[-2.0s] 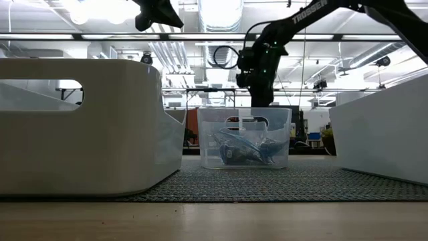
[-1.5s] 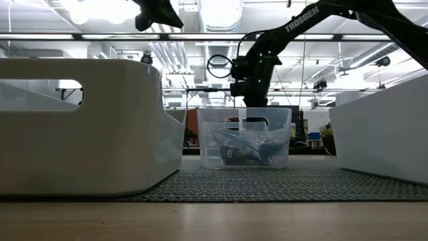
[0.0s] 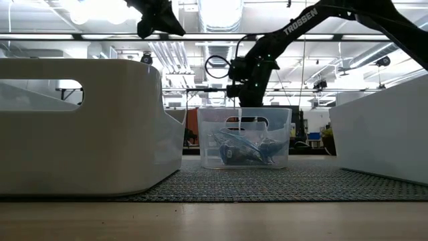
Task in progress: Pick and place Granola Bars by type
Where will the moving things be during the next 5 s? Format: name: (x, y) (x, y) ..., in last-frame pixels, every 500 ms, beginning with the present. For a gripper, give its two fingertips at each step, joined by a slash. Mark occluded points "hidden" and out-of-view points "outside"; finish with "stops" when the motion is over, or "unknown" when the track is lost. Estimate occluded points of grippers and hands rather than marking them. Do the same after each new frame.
robot's right gripper: (242, 129)/(243, 130) (244, 140)/(246, 140) (246, 144)/(248, 143) (246, 143)/(247, 143) (246, 147)/(248, 147) (243, 142)/(246, 142) (238, 140)/(238, 139) (241, 151)/(241, 150) (242, 156)/(242, 154) stops

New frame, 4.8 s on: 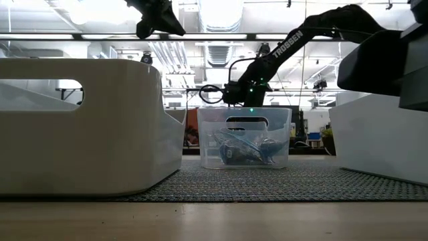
blue and red granola bar: hidden hidden hidden (253, 94) (255, 63) (239, 42) (218, 25) (179, 21) (140, 16) (124, 21) (123, 33)
robot's left gripper: (184, 34)/(184, 34) (184, 34)/(184, 34) (184, 34)/(184, 34) (184, 33)/(184, 33) (184, 34)/(184, 34) (165, 11)/(165, 11) (137, 1)/(137, 1) outside outside outside outside
robot's right gripper: (243, 155)/(243, 155) (243, 155)/(243, 155) (246, 138)/(246, 138) (253, 97)/(254, 97) (259, 69)/(259, 70) (251, 57)/(251, 58) (220, 21)/(220, 24) outside outside (109, 29)/(112, 36) (107, 33)/(110, 39)

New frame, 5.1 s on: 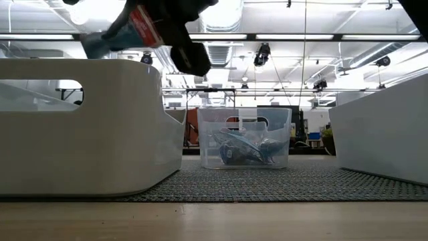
blue and red granola bar: (123, 35) (131, 43) (136, 50) hidden hidden hidden hidden hidden hidden hidden hidden
robot's left gripper: outside outside outside outside outside outside outside outside outside outside (171, 8)/(172, 6)
robot's right gripper: (112, 40)/(116, 46) (120, 50)/(124, 55) (115, 42)/(128, 60) (110, 35)/(133, 66) (127, 55)/(128, 56) (161, 17)/(161, 17) outside outside outside outside outside

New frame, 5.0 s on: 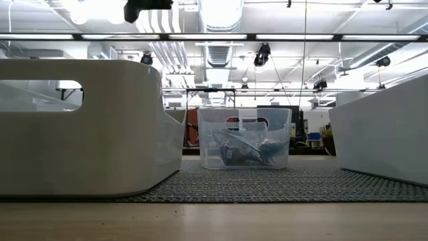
robot's left gripper: (171, 8)/(172, 6) (200, 20)/(206, 10) (217, 43)/(227, 35) (210, 78)/(222, 70) (215, 100)/(228, 92) (227, 102)/(239, 95) (220, 122)/(234, 118) (214, 139)/(229, 136) (217, 148)/(233, 145) stops
robot's right gripper: outside outside outside outside outside outside outside (343, 1)/(343, 1) stops

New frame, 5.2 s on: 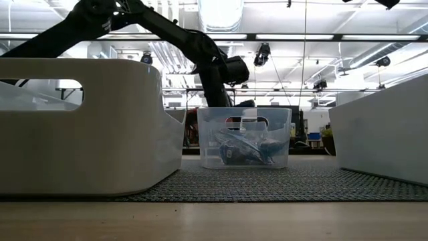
robot's left gripper: (220, 144)/(235, 140) (211, 130)/(225, 127) (212, 137)/(226, 134) (217, 142)/(231, 139) (216, 144)/(230, 141) (213, 149)/(227, 147) (212, 150)/(225, 148) (213, 150)/(218, 149) (214, 149)/(214, 149) (218, 131)/(218, 131) (216, 88)/(216, 88)

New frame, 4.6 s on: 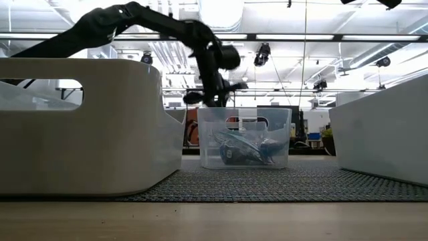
blue and red granola bar: hidden hidden (200, 51) (199, 23) hidden hidden hidden hidden (121, 24) (115, 53) (121, 67)
green and red granola bar: hidden hidden (200, 51) (199, 23) hidden hidden hidden hidden (121, 24) (115, 53) (121, 67)
robot's left gripper: (219, 123)/(220, 123) (214, 79)/(214, 79) (205, 54)/(205, 54) (209, 27)/(209, 27) outside outside outside outside (131, 55)/(131, 55) (136, 85)/(136, 85) (139, 88)/(140, 88)

